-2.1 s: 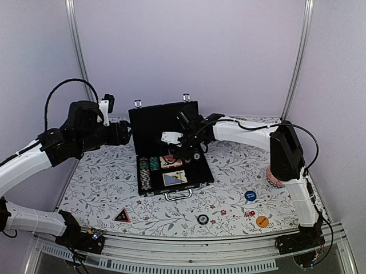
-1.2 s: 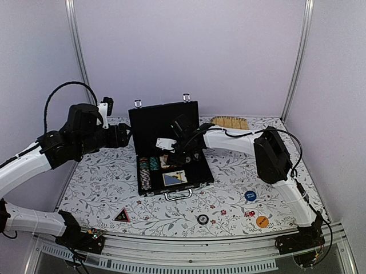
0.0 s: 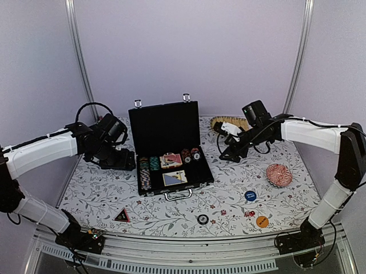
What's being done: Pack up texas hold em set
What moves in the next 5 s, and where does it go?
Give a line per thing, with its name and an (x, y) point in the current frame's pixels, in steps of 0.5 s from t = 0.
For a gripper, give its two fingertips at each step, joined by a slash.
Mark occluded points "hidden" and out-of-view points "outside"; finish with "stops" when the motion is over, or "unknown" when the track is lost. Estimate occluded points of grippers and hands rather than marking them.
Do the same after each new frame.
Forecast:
black and red triangular marker: (122, 216) (122, 216) (123, 216) (128, 214) (132, 213) (133, 214) (134, 214) (135, 214) (135, 214) (135, 214) (143, 201)
robot's left gripper: (118, 166)/(135, 167) (113, 208)/(130, 211) (107, 219)/(124, 223) (122, 215)/(137, 220) (129, 209)/(146, 214) (129, 210)/(148, 216) (128, 210)/(146, 217) (130, 213)/(145, 220) (129, 212)/(145, 220) (130, 213)/(145, 220) (131, 211)/(143, 217)
robot's right gripper: (219, 158)/(224, 143) (236, 158)/(242, 143) (235, 160)/(241, 144) (235, 162)/(239, 147) (234, 164)/(239, 149) (234, 166)/(238, 151) (234, 168)/(238, 154) (234, 170)/(238, 155) (233, 171)/(237, 157) (233, 172)/(237, 158) (232, 173)/(236, 159)

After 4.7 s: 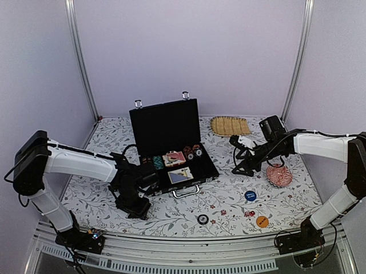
black and red triangular marker: (135, 214) (148, 194) (165, 180) (175, 175) (178, 174) (180, 176) stops
robot's left gripper: (131, 213)/(145, 219) (135, 202)/(148, 208) (163, 178)/(176, 182) (173, 168)/(185, 171) (174, 173)/(187, 175) (176, 177)/(191, 179) (174, 176)/(190, 179) (175, 163)/(190, 168) (173, 163)/(187, 169) stops
robot's right gripper: (233, 172)/(237, 158) (232, 174)/(235, 159) (232, 174)/(236, 159) (232, 174)/(236, 159) (232, 175)/(236, 161) (232, 178)/(235, 163) (232, 178)/(234, 163) (233, 173)/(236, 159) (254, 200)/(254, 184) (263, 227)/(258, 209) (265, 227)/(259, 211)

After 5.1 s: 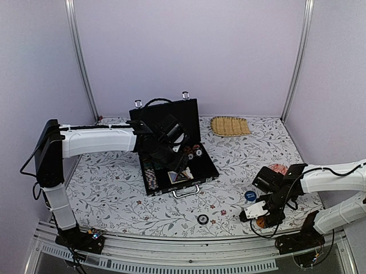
orange big blind button: (262, 221) (261, 220) (257, 212) (221, 177) (196, 163) (174, 155) (171, 155) stops
robot's left gripper: (171, 161)/(185, 168) (169, 163)/(183, 170) (166, 165)/(181, 171) (153, 160)/(168, 165) (143, 159)/(159, 162) (130, 152)/(146, 153) (127, 155)/(143, 155) (127, 156)/(144, 156) (136, 158)/(152, 160) (147, 155)/(162, 158) (148, 155)/(163, 158)
robot's right gripper: (264, 227)/(259, 211) (263, 225)/(259, 213) (259, 217)/(256, 206) (226, 182)/(224, 170) (183, 157)/(184, 146) (174, 159)/(175, 149) (170, 159)/(172, 148) (172, 160)/(174, 147) (206, 157)/(209, 143) (243, 187)/(245, 174) (250, 198)/(253, 186)

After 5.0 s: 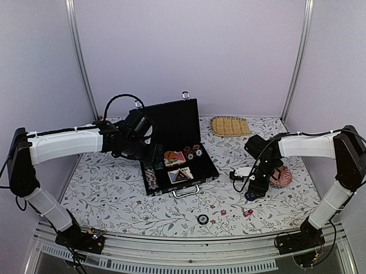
blue small blind button: (250, 196) (250, 196) (250, 196) (235, 188) (203, 166) (184, 164) (181, 171) (180, 173) stops
robot's left gripper: (148, 155)/(163, 158) (148, 157)/(164, 159) (149, 158)/(164, 161) (149, 158)/(164, 161) (146, 156)/(161, 159) (135, 159)/(151, 160) (131, 159)/(147, 160) (131, 159)/(147, 160) (131, 159)/(147, 161) (142, 153)/(157, 156) (199, 170)/(208, 180)
robot's right gripper: (251, 199)/(253, 187) (250, 201)/(252, 189) (249, 201)/(251, 191) (235, 200)/(236, 190) (204, 172)/(205, 162) (184, 170)/(185, 161) (181, 176)/(182, 167) (179, 179)/(180, 169) (179, 178)/(180, 166) (203, 172)/(205, 160) (246, 162)/(251, 154)

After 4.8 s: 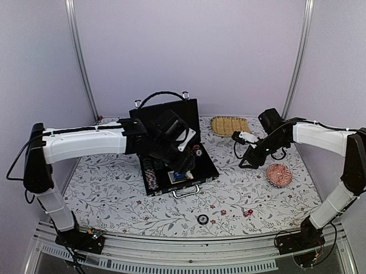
robot's left gripper: (181, 158)/(193, 167) (217, 196)/(222, 208) (223, 202)/(226, 212) (222, 205)/(225, 213) (221, 208)/(223, 217) (223, 206)/(225, 215) (224, 209)/(225, 213) (216, 198)/(217, 202) (177, 158)/(179, 161) (171, 165)/(173, 168) (167, 167)/(170, 170)
robot's right gripper: (239, 167)/(243, 158) (249, 153)/(256, 146) (249, 154)/(256, 146) (249, 154)/(256, 147) (249, 155)/(255, 148) (248, 156)/(255, 149) (248, 158)/(254, 151) stops

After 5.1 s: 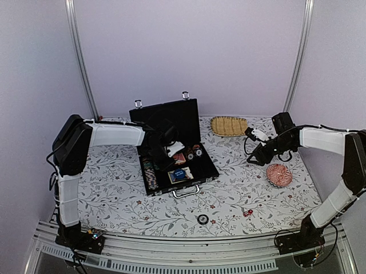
red die: (246, 214) (246, 214) (246, 214) (246, 214) (246, 214) (245, 213) (228, 191) hidden hidden hidden hidden
robot's left gripper: (167, 166)/(170, 170) (167, 165)/(170, 169) (172, 147)/(176, 151) (178, 153)/(182, 158) (176, 156)/(180, 161) (175, 157)/(179, 162) (171, 160)/(175, 165) (149, 160)/(155, 164) (141, 152)/(147, 155) stops
robot's right gripper: (248, 161)/(254, 153) (248, 162)/(253, 154) (246, 176)/(249, 166) (246, 209)/(244, 197) (247, 218)/(244, 207) (246, 216)/(244, 210) (238, 206)/(238, 202) (198, 166)/(198, 162) (178, 161)/(179, 158) (182, 165)/(182, 162) (182, 167)/(184, 161)

